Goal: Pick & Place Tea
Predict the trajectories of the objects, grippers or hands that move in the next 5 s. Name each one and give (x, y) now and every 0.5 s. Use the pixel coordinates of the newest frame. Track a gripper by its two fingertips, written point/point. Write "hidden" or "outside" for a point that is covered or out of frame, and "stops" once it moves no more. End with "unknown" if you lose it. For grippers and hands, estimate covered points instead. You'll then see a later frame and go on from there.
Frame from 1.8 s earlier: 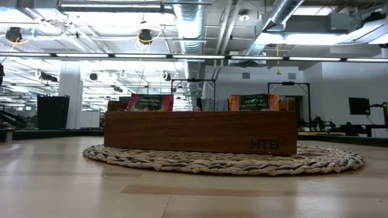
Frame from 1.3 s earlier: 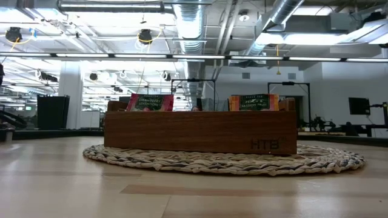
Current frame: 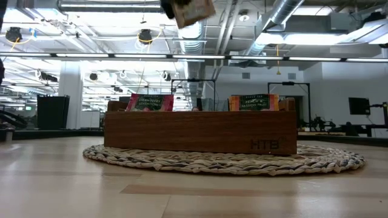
beige vanilla tea packet 1: (193, 6) (202, 73) (201, 93) (201, 100) (202, 103) (202, 105) (199, 114) (199, 120) stops
robot's left gripper: (186, 6)/(186, 6) (195, 67)/(195, 67) (195, 89)/(195, 89) (189, 101)/(189, 101) (194, 100)/(194, 100) (194, 101)/(192, 99) (193, 101)/(189, 97) (199, 104)/(196, 102) (200, 91)/(197, 89) (174, 96)/(173, 93) (171, 85)/(170, 82)

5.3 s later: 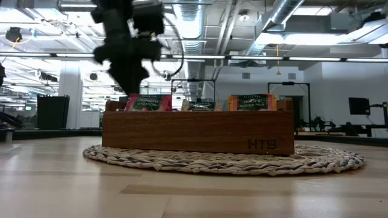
beige vanilla tea packet 2: hidden hidden hidden hidden hidden hidden (140, 93) (167, 36) (190, 51) (196, 70) (196, 84)
robot's left gripper: (137, 103)/(133, 102) (127, 131)/(121, 134) (132, 136)/(127, 140) (130, 142)/(123, 146) (125, 148)/(123, 149) (120, 133)/(120, 133) (137, 76)/(137, 76) (157, 24)/(157, 24) (176, 36)/(176, 36) (184, 52)/(184, 52) (185, 69)/(185, 69)

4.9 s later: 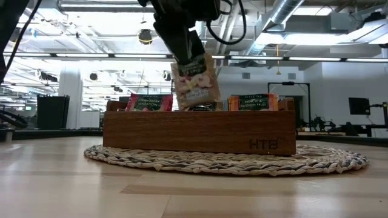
beige vanilla tea packet 2: (196, 82) (196, 93) (195, 110) (200, 114) (201, 121) stops
robot's left gripper: (184, 64)/(184, 64) (185, 74)/(185, 74) (184, 92)/(184, 92) (192, 94)/(192, 94) (190, 96)/(184, 91) (189, 67)/(191, 63) (175, 93)/(184, 89) (168, 121)/(177, 120) (169, 130)/(178, 129) (168, 138)/(177, 137) (169, 138)/(169, 138)

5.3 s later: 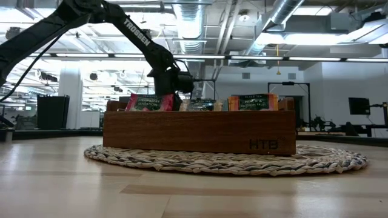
beige vanilla tea packet 3: hidden hidden (175, 89) (179, 41) (183, 6) hidden hidden hidden hidden hidden hidden
robot's left gripper: (167, 137)/(167, 137) (172, 117)/(172, 117) (171, 83)/(171, 83) (170, 32)/(170, 32) outside outside outside outside outside outside outside

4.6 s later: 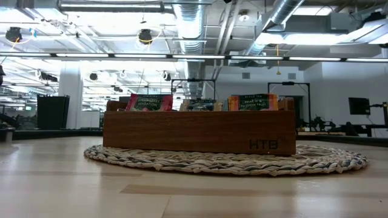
beige vanilla tea packet 3: hidden hidden hidden hidden (201, 1) (203, 56) (204, 100) (204, 103) (205, 102) (199, 121) (199, 121)
robot's left gripper: outside outside outside outside outside (193, 67)/(193, 67) (197, 93)/(197, 93) (198, 95)/(198, 95) (198, 94)/(198, 93) (201, 92)/(200, 85) (189, 49)/(191, 40)

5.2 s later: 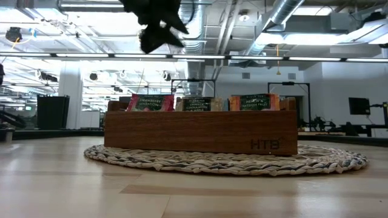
robot's left gripper: (184, 47)/(187, 36) (187, 58)/(192, 51) (184, 91)/(182, 90) (193, 97)/(192, 96) (184, 64)/(184, 63) (166, 28)/(166, 27) (158, 23)/(158, 22) stops
robot's right gripper: outside outside outside outside outside/(228, 3) (224, 64)/(238, 71) (224, 99)/(242, 102) (225, 125)/(245, 128) (219, 129)/(241, 134) (222, 141)/(243, 145) (223, 141)/(239, 144)

